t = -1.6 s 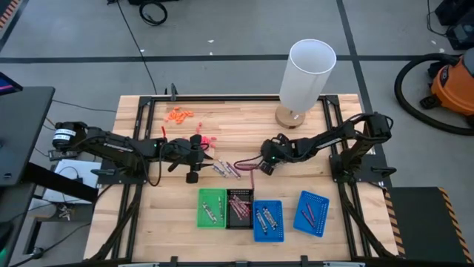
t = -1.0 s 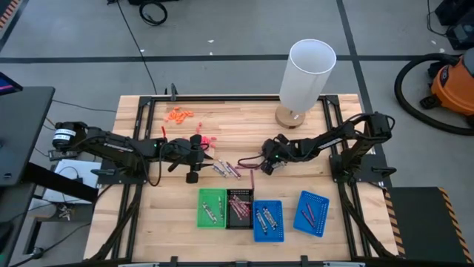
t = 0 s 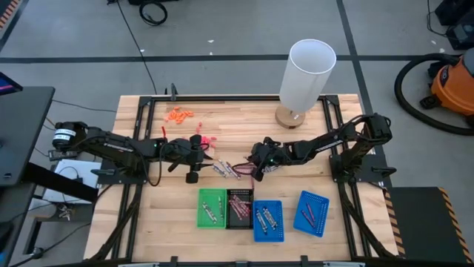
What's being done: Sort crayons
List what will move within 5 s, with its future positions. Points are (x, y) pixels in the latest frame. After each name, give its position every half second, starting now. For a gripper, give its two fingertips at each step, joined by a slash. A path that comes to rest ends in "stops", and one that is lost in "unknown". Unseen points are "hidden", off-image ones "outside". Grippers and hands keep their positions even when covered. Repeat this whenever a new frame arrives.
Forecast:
robot's left gripper: (212, 160)/(212, 165) (212, 160)/(212, 165) (212, 160)/(212, 165) (212, 160)/(212, 165) (212, 159)/(212, 164) (212, 160)/(212, 165) (212, 160)/(212, 165) (212, 163)/(211, 168) (221, 165)/(220, 170) (223, 160)/(221, 164) (223, 162)/(221, 166)
robot's right gripper: (248, 159)/(248, 158) (238, 169)/(238, 168) (234, 179)/(234, 178) (234, 190)/(234, 188) (235, 201)/(235, 200) (236, 202)/(236, 200) (235, 200)/(235, 196) (244, 178)/(245, 174) (245, 172)/(245, 168) stops

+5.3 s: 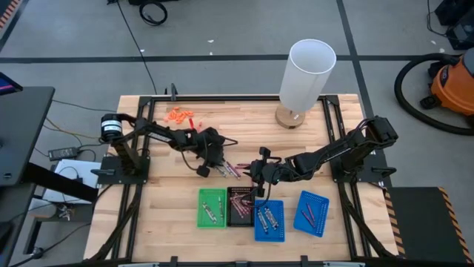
green crayon with pale wrapper: (224, 167) (223, 166) (223, 165) (223, 166) (221, 176) (218, 187) (215, 197) (213, 203) stops
magenta crayon: (247, 165) (252, 156) (257, 148) (262, 138) (266, 133) hidden hidden hidden hidden hidden hidden
magenta crayon: (246, 168) (249, 161) (252, 156) stops
magenta crayon: (233, 169) (236, 161) (238, 154) stops
purple crayon with pale wrapper: (232, 172) (236, 164) (239, 157) stops
robot's left gripper: (222, 162)/(220, 166) (220, 164)/(219, 164) (219, 160)/(219, 160) (219, 162)/(219, 163) (215, 177)/(215, 177) (210, 190)/(209, 191) (209, 191)/(208, 192) (208, 193)/(208, 194) (210, 194)/(207, 199) (208, 189)/(205, 194) (206, 182)/(203, 187)
robot's right gripper: (243, 172)/(244, 169) (243, 172)/(244, 169) (246, 168)/(247, 164) (257, 153)/(258, 150) (264, 137)/(267, 134) (264, 122)/(267, 119) (263, 122)/(266, 119) stops

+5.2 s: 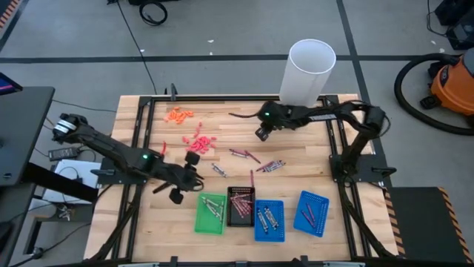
magenta crayon: hidden hidden hidden (267, 130) (266, 131) (261, 134) (251, 140) hidden hidden hidden hidden
robot's right gripper: (262, 125)/(265, 121) (261, 120)/(264, 117) (266, 121)/(268, 118) (260, 128)/(262, 125) (260, 131)/(260, 130) (255, 134)/(256, 133) (243, 139)/(244, 137) (234, 152)/(235, 151) (230, 169)/(231, 167) (228, 187)/(229, 186) (241, 201)/(241, 199)

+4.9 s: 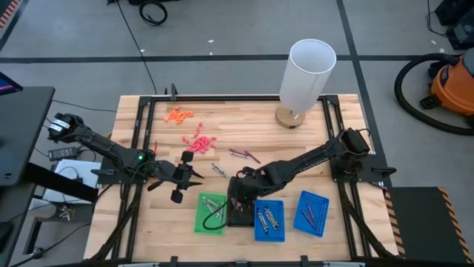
robot's left gripper: (203, 178)/(202, 183) (208, 177)/(206, 182) (212, 162)/(211, 167) (214, 150)/(214, 155) (214, 148)/(214, 153) (214, 148)/(214, 153) (213, 150)/(213, 155) (211, 153)/(211, 157) (208, 155)/(208, 160) (205, 159)/(204, 164) (204, 159)/(204, 164)
robot's right gripper: (236, 199)/(237, 198) (254, 199)/(255, 198) (277, 199)/(277, 198) (298, 206)/(299, 204) (308, 205)/(310, 204) (307, 207)/(311, 206) (290, 194)/(293, 190) (271, 176)/(273, 173) (254, 162)/(255, 159) (251, 158)/(253, 153) (255, 159)/(257, 155)

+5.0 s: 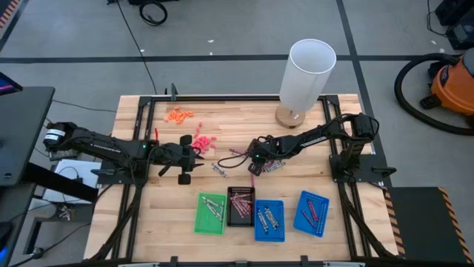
robot's right gripper: (255, 159)/(257, 155) (256, 157)/(256, 156) (252, 157)/(253, 156) (254, 167)/(255, 166) (270, 180)/(270, 179) (284, 185)/(285, 184) (309, 205)/(310, 204) (313, 210)/(315, 209) (315, 210)/(316, 210) (313, 210)/(314, 210) (309, 212)/(313, 211)

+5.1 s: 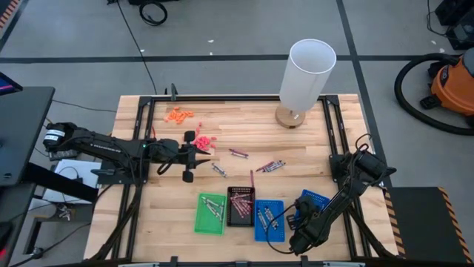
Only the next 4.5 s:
robot's left gripper: (210, 154)/(210, 159) (210, 154)/(210, 159) (207, 156)/(207, 161) (205, 164)/(205, 168) (205, 171)/(205, 176) (203, 172)/(203, 176) (200, 173)/(200, 178) stops
robot's right gripper: (309, 212)/(313, 211) (312, 211)/(316, 209) (296, 188)/(300, 186) (275, 173)/(278, 170) (259, 159)/(262, 155) (242, 151)/(244, 147) (236, 153)/(237, 149) (234, 151)/(235, 148) (236, 153)/(237, 150) (237, 152)/(238, 151)

